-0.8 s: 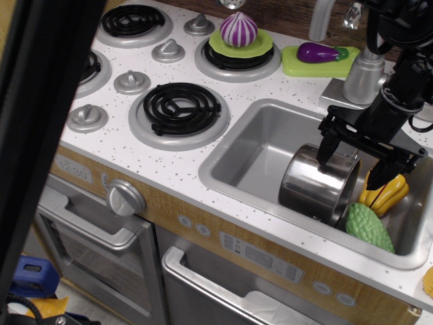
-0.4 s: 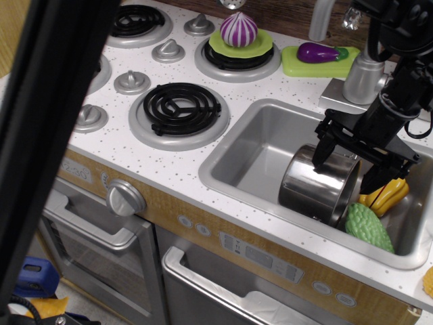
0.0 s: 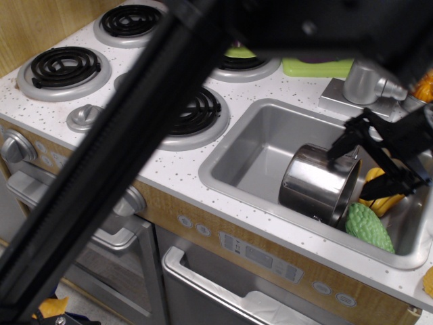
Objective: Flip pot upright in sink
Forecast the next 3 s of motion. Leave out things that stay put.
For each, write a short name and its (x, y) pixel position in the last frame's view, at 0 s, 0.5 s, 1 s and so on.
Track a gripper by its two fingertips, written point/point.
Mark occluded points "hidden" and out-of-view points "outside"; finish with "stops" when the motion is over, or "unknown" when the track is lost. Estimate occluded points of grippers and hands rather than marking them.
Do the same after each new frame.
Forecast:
stainless steel pot: (320, 185) (319, 185) (307, 175) (293, 161) (300, 168) (313, 181) (325, 194)
black robot gripper: (329, 158)/(361, 197) (315, 161)/(344, 195) (287, 152)/(310, 176) (256, 140)/(272, 152) (257, 149)/(276, 161) (265, 164)/(291, 179) (273, 179)/(305, 196)

